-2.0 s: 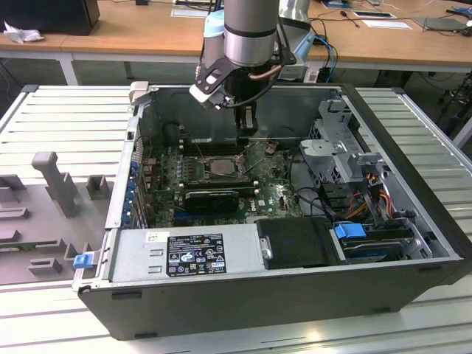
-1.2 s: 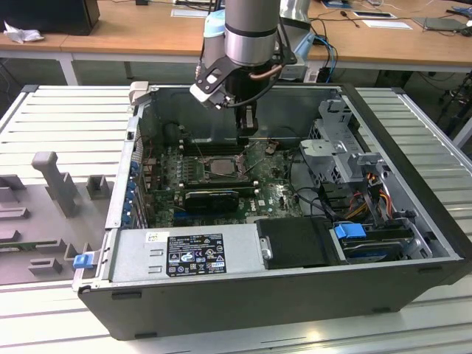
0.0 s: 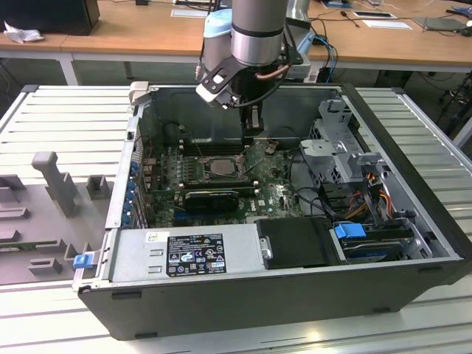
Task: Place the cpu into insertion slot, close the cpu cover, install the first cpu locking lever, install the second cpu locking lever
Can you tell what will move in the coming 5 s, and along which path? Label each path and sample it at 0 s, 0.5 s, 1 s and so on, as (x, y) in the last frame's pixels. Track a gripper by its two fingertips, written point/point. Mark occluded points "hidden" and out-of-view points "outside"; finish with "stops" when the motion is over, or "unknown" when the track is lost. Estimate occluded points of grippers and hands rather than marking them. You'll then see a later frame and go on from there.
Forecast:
gripper: (247, 145)/(247, 145) (250, 145)/(250, 145) (252, 145)/(252, 145) (253, 145)/(253, 145) (253, 144)/(253, 144) stops

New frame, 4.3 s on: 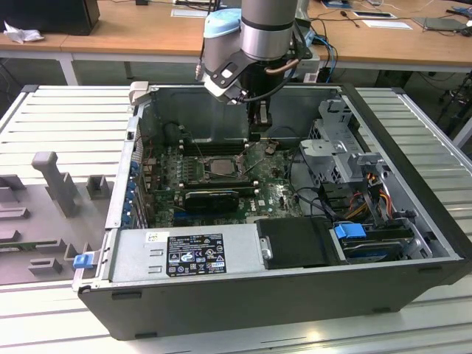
gripper: (254, 142)/(254, 141) (254, 142)/(254, 141) (258, 142)/(258, 141) (260, 142)/(260, 141) (265, 142)/(265, 141) (267, 141)/(267, 141) (269, 142)/(269, 141) (271, 144)/(271, 144) (271, 147)/(271, 146) (271, 150)/(271, 150) (273, 150)/(273, 150)

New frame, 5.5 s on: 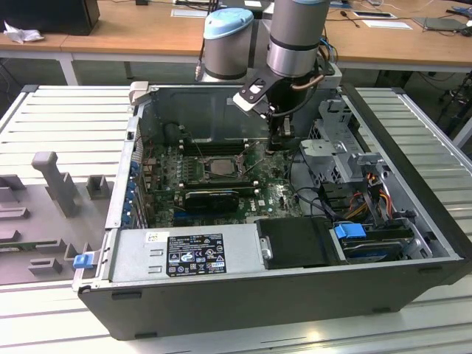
gripper: (273, 151)/(273, 151) (273, 153)/(273, 153) (272, 153)/(272, 153) (270, 153)/(270, 153) (266, 153)/(266, 153) (265, 153)/(265, 153) stops

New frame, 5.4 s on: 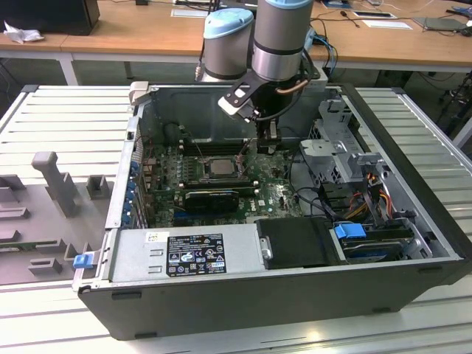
metal CPU socket cover: (247, 156) (246, 155) (245, 155) (244, 155) (242, 155) (241, 155) (238, 156) (230, 162) (223, 167) stops
gripper: (262, 154)/(262, 153) (261, 154)/(261, 153) (260, 154)/(260, 153) (257, 154)/(257, 153) (254, 154)/(254, 153) (251, 154)/(251, 154) (248, 154)/(248, 154) (244, 154)/(244, 154) (243, 157)/(243, 157) (236, 159)/(236, 159) (233, 159)/(233, 159)

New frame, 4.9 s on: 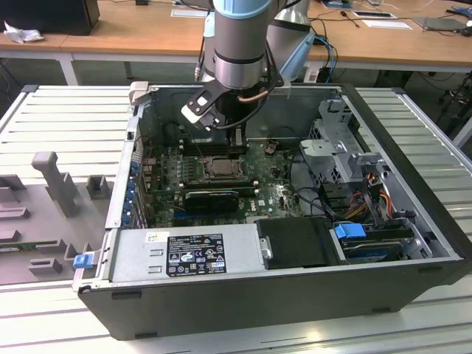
gripper: (233, 159)/(233, 159) (231, 159)/(231, 159) (230, 159)/(230, 159) (230, 154)/(230, 154) (230, 149)/(230, 149) stops

